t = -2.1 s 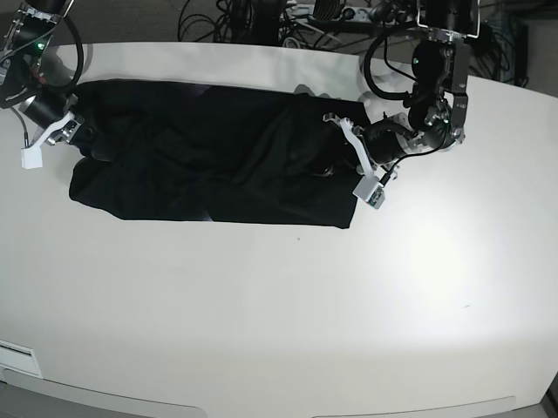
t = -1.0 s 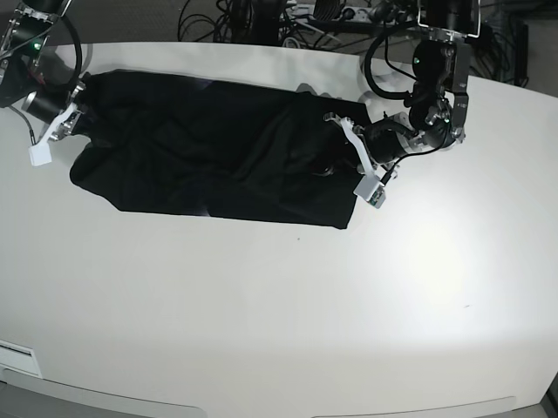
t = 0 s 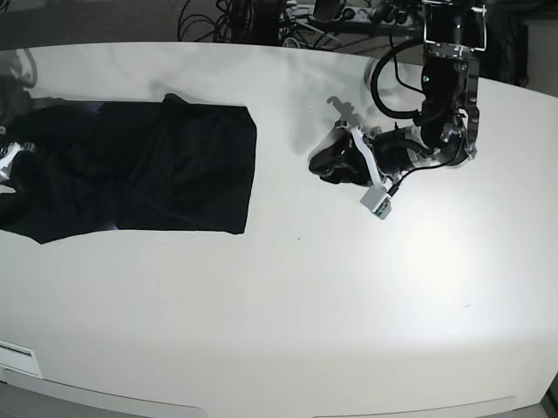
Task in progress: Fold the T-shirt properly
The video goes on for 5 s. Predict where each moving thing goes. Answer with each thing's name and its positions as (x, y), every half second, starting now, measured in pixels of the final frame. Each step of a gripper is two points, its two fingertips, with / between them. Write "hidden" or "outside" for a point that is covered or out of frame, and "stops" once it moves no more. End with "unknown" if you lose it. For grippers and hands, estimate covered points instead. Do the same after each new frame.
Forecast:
black T-shirt with sun print: (120, 169) (160, 179) (180, 179) (200, 182) (207, 179) (209, 177) (213, 174) (215, 173) (215, 173) (216, 177) (217, 193)
robot's left gripper: (318, 179)/(308, 170) (315, 161)/(305, 152) (316, 160)/(306, 151) (315, 160)/(306, 151) (308, 153)/(304, 148) (311, 148)/(310, 148) (308, 152)/(308, 152) (303, 152)/(303, 152) (255, 114)/(254, 113) (220, 99)/(220, 99) (248, 133)/(247, 132)
robot's right gripper: (37, 188)/(33, 188) (104, 199)/(100, 201) (149, 196)/(145, 197) (223, 191)/(210, 199) (236, 225)/(235, 227) (198, 171)/(196, 172) (249, 152)/(247, 153) (286, 185)/(285, 186) (241, 259)/(240, 260) (169, 271)/(168, 271) (170, 231)/(169, 232)

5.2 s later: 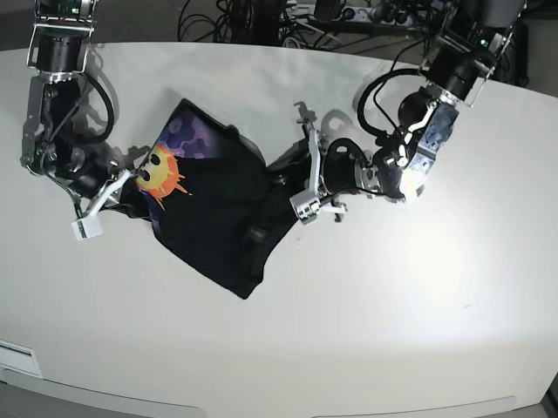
black T-shirt with sun print: (217, 199) (214, 193) (213, 189) stops
robot's left gripper: (267, 169)/(267, 168) (276, 223)/(276, 223) (264, 231)/(264, 230) (280, 224)/(280, 223) (355, 232)/(355, 232) (389, 91)/(389, 90) outside outside outside (335, 26)/(335, 26) (322, 27)/(322, 27)
robot's right gripper: (152, 211)/(151, 211) (141, 150)/(140, 150) (170, 124)/(169, 124) (172, 157)/(171, 157) (101, 125)/(99, 126) (102, 59)/(100, 59) (123, 4)/(122, 4) outside outside outside (224, 5)/(223, 5)

